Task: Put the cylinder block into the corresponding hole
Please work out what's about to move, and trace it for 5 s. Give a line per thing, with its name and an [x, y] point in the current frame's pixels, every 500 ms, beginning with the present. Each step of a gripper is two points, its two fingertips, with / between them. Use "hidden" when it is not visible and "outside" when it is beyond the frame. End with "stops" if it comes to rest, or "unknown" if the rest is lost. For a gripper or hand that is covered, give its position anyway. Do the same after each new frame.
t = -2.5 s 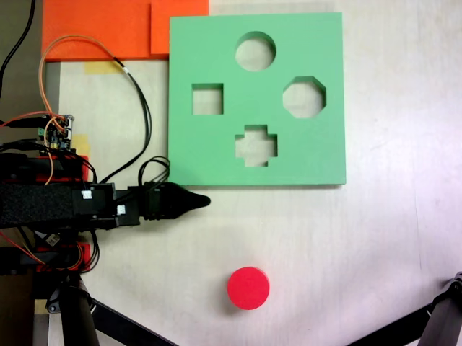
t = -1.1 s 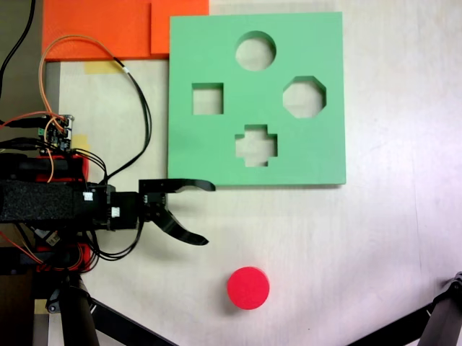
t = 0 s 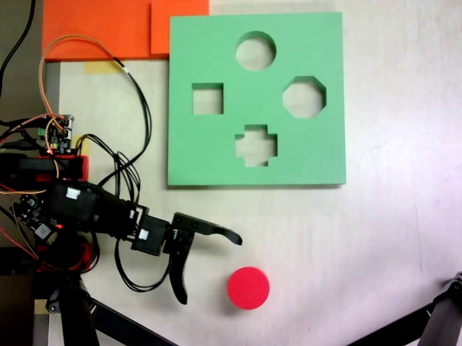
red cylinder block: [248, 288] [248, 288] [248, 288] [248, 288] [248, 293] [253, 301] [261, 290] [260, 213] [245, 77] [248, 17] [250, 21]
black robot gripper: [240, 242]/[185, 303] [256, 254]/[199, 311] [268, 263]/[211, 318] [274, 271]/[221, 324] [275, 283]/[229, 332] [276, 287]/[248, 327] [284, 274]/[258, 319] [276, 188]/[268, 244] [241, 54]/[267, 101] [240, 5]/[274, 33] [242, 6]/[275, 39]

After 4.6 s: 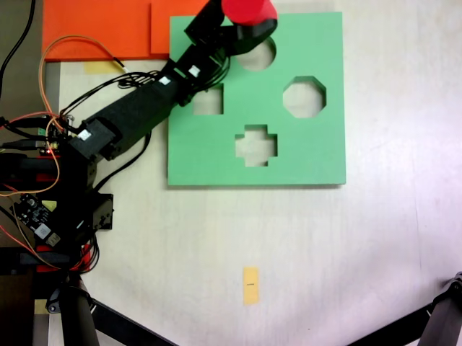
red cylinder block: [250, 9] [250, 24] [249, 39] [253, 41] [256, 38] [256, 40] [257, 42] [255, 45] stops
black robot gripper: [241, 0]/[276, 23] [242, 8]/[275, 43] [240, 23]/[273, 58] [245, 23]/[277, 57] [248, 20]/[280, 53] [249, 19]/[280, 54] [250, 20]/[281, 58] [250, 21]/[282, 71] [238, 34]/[267, 106] [226, 83]/[243, 148] [234, 193]/[232, 187]

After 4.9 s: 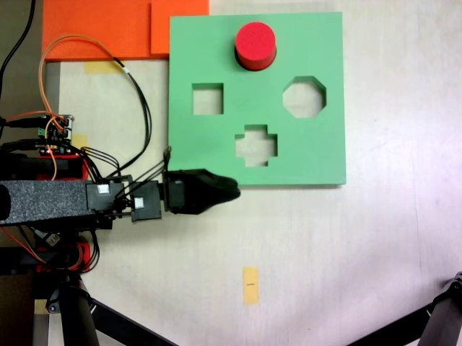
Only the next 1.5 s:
black robot gripper: [239, 192]/[237, 185] [214, 197]/[214, 197] [209, 207]/[210, 207] [209, 212]/[209, 212]

